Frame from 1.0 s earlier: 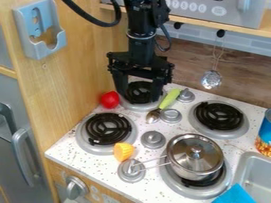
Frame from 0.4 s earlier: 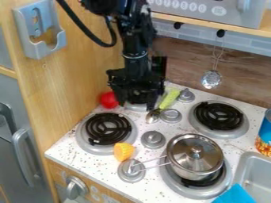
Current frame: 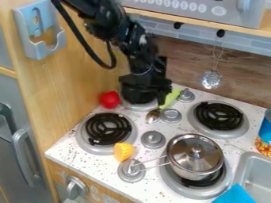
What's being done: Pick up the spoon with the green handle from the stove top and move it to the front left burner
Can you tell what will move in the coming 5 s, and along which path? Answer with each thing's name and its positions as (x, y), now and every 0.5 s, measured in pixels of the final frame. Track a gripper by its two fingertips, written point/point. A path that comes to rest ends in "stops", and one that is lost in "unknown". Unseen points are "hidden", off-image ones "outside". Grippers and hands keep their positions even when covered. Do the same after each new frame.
green-handled spoon: (163, 106) (163, 106) (163, 106) (163, 106) (163, 106) (163, 106) (163, 106) (164, 106) (164, 106) (164, 105) (163, 98)
black robot gripper: (132, 100)/(161, 105) (129, 100)/(155, 105) (132, 98)/(157, 103) (135, 96)/(159, 101) (139, 95)/(163, 101) (145, 98)/(169, 104) (152, 101)/(174, 107) (157, 103)/(178, 109) (160, 102)/(175, 107) (161, 101)/(172, 104) (160, 95)/(171, 99)

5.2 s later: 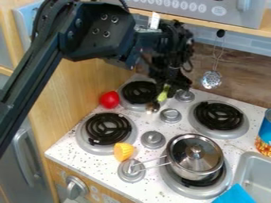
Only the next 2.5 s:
green-handled spoon: (163, 96) (162, 101) (163, 105) (160, 102) (147, 101) (129, 108)
black robot gripper: (159, 93)/(170, 97) (158, 98)/(169, 103) (160, 103)/(170, 107) (158, 99)/(168, 104) (146, 96)/(157, 102) (130, 103)/(140, 109)

